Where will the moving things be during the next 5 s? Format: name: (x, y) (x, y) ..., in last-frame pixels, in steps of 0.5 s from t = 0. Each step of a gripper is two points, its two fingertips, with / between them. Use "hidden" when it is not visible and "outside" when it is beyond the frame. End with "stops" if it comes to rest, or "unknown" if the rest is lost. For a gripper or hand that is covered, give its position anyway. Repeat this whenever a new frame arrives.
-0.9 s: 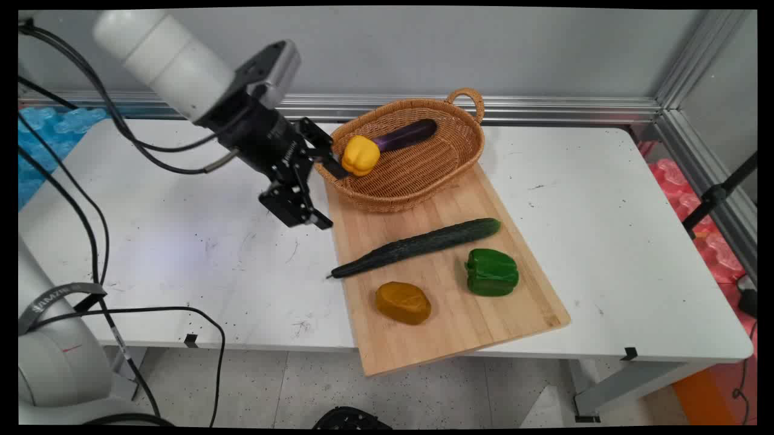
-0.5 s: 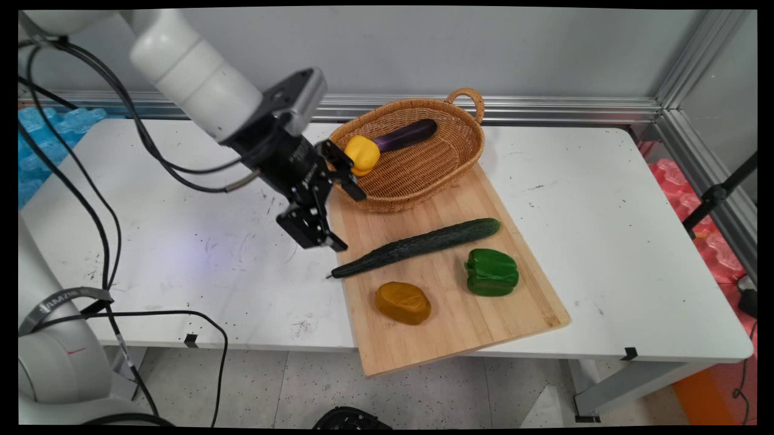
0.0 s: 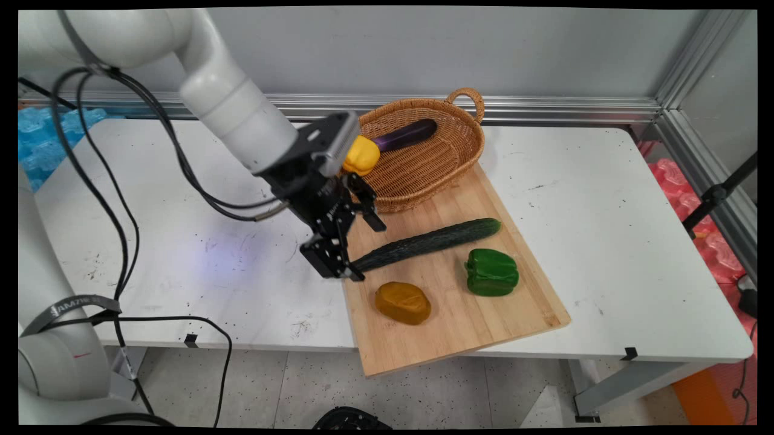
brown potato: (403, 302) (403, 302) (403, 302) (403, 303) (404, 301) (408, 282) (404, 239) (393, 181) (391, 135) (403, 113) (418, 127)
black robot gripper: (362, 278)/(383, 228) (381, 299)/(399, 251) (394, 316)/(413, 268) (402, 321)/(416, 286) (406, 317)/(417, 286) (409, 298)/(419, 266) (408, 254)/(412, 222) (401, 191)/(397, 166) (402, 140)/(393, 123) (417, 115)/(407, 103) (431, 128)/(421, 116)

